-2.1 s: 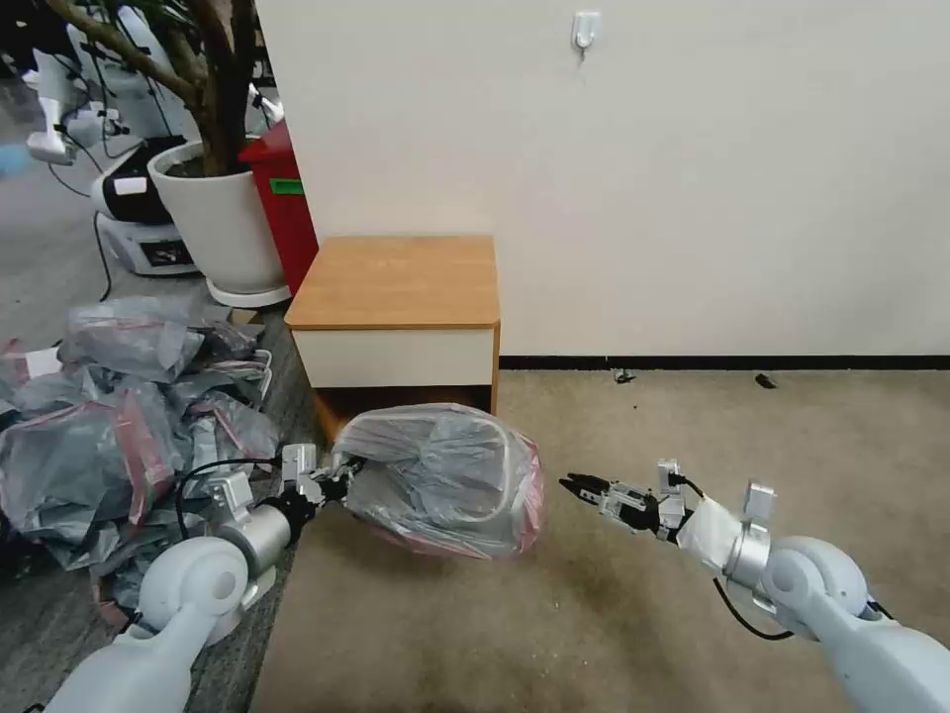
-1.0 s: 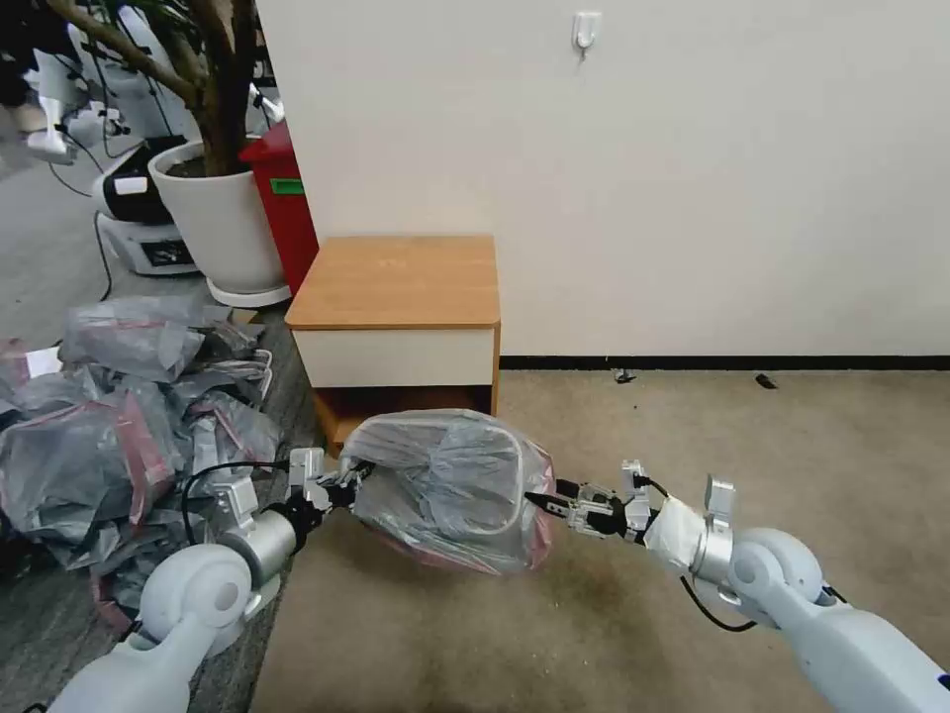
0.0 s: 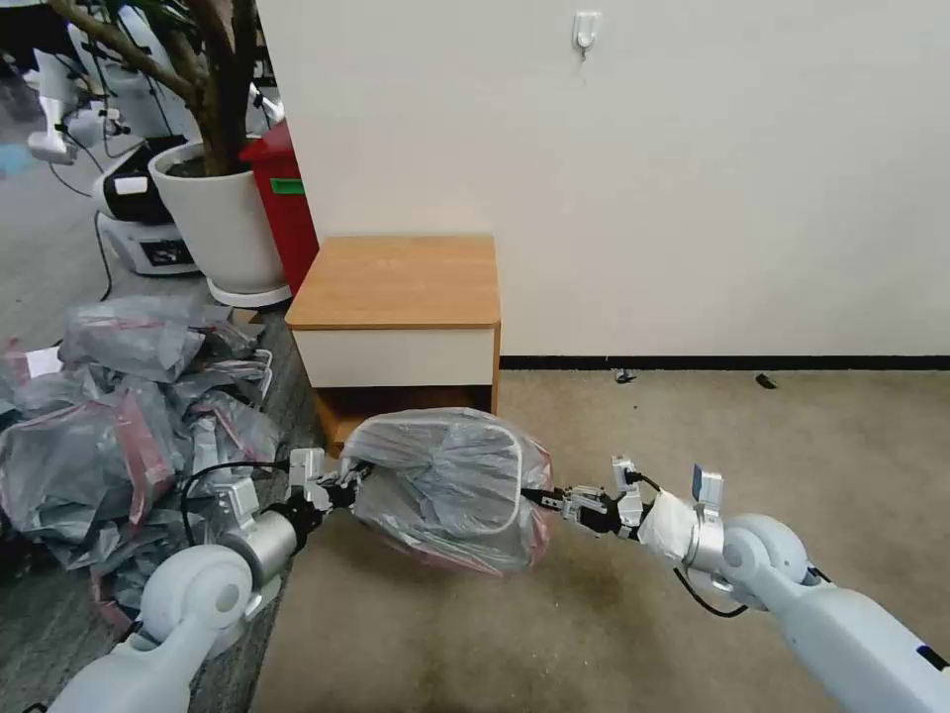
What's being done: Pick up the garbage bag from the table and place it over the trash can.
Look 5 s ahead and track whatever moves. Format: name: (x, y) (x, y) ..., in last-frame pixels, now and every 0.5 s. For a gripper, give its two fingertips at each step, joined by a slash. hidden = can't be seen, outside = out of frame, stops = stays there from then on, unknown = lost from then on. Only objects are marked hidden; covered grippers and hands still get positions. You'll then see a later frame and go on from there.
gray garbage bag: (450, 490) (451, 488) (451, 486) (450, 484) (450, 477) (449, 474) (446, 475) (442, 472) (441, 472) (432, 471) (444, 476)
robot's right gripper: (524, 489)/(522, 492) (525, 487)/(525, 487) (529, 486)/(529, 486) (533, 477)/(533, 477) (542, 473)/(542, 473) (546, 467)/(546, 467) (566, 460)/(548, 474) (592, 459)/(553, 491) (615, 427)/(583, 465) (560, 397)/(550, 415) (478, 480)/(478, 480)

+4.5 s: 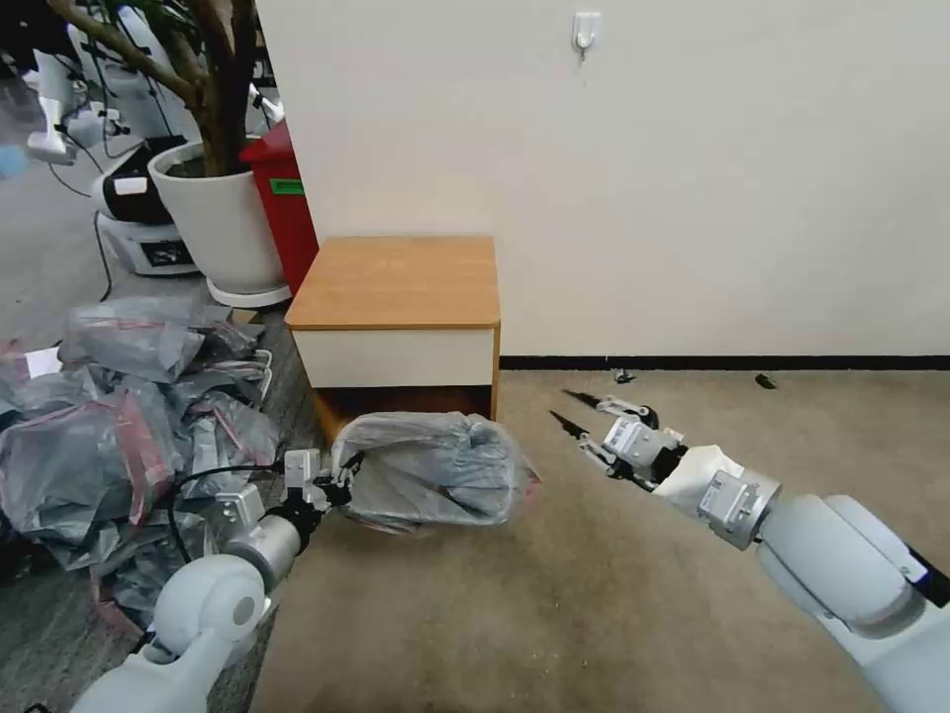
gray garbage bag: (432, 471) (444, 476) (456, 480) (473, 483) (490, 486) (508, 489) (510, 490) (511, 493) stops
white trash can: (425, 474) (439, 479) (453, 483) (470, 486) (488, 489) (506, 492) (508, 492) (508, 495) stops
robot's left gripper: (361, 454)/(362, 454) (371, 457)/(373, 458) (391, 456)/(393, 456) (412, 456)/(413, 457) (427, 456)/(428, 457) (442, 456)/(444, 456) stops
robot's right gripper: (560, 397)/(550, 415) (478, 480)/(478, 480) (474, 484)/(474, 484) (486, 484)/(486, 485) (498, 486)/(498, 486) (499, 486)/(499, 486) (507, 486)/(506, 487) (510, 487)/(510, 487) (517, 489)/(517, 489) (513, 491)/(513, 491) (512, 496)/(512, 496)

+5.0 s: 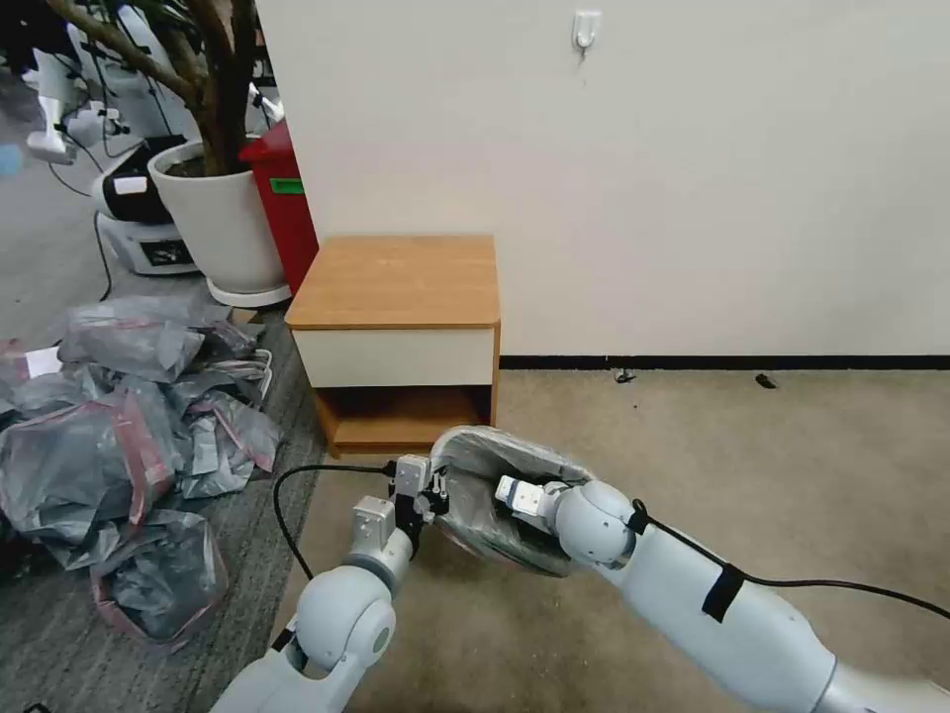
gray garbage bag: (511, 499) (510, 497) (509, 495) (514, 493) (508, 497) (494, 505) (489, 524) (490, 534) stops
white trash can: (508, 501) (507, 498) (506, 496) (511, 495) (504, 500) (488, 508) (484, 527) (485, 538) stops
robot's left gripper: (445, 454)/(447, 454) (446, 457)/(447, 457) (442, 456)/(444, 457) (448, 458)/(450, 458) (448, 464)/(450, 464) (409, 494)/(411, 494) (407, 526)/(408, 526) (404, 540)/(405, 540) (398, 544)/(412, 539) (390, 541)/(423, 530) (379, 503)/(416, 495)
robot's right gripper: (512, 496)/(512, 496) (514, 492)/(514, 493) (507, 488)/(507, 488) (498, 485)/(498, 486) (515, 467)/(515, 467) (589, 361)/(589, 361) (621, 368)/(587, 384) (646, 362)/(573, 394) (649, 358)/(575, 389) (653, 356)/(578, 387) (667, 359)/(589, 382)

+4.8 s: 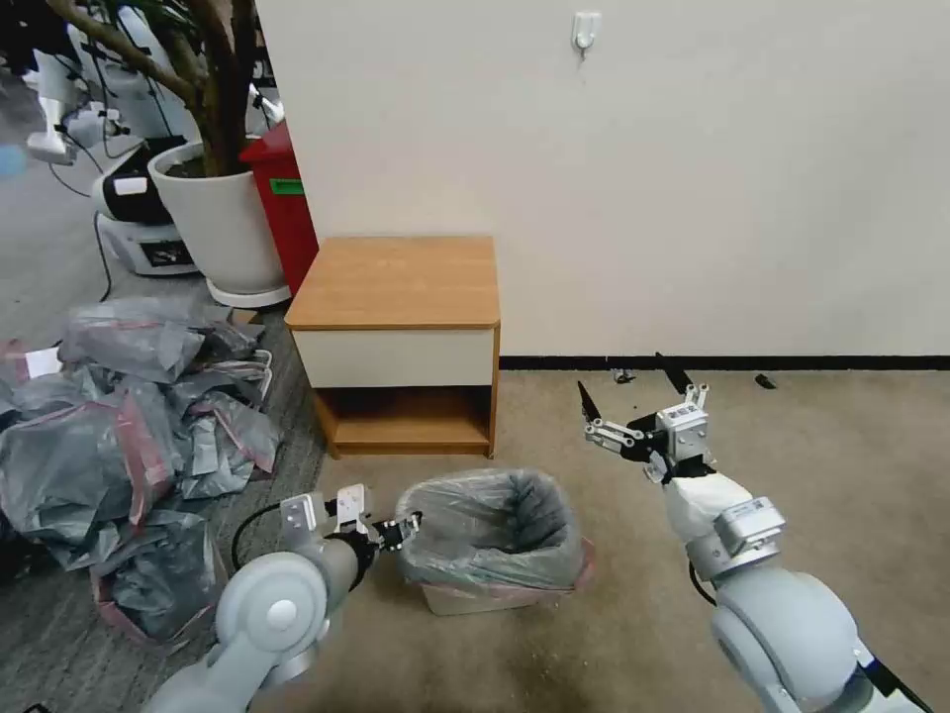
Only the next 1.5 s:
robot's left gripper: (387, 527)/(421, 517) (318, 442)/(376, 437) (231, 443)/(308, 436) (243, 464)/(318, 457)
robot's right gripper: (659, 357)/(582, 384) (687, 358)/(608, 377) (670, 392)/(599, 411) (671, 417)/(601, 437)

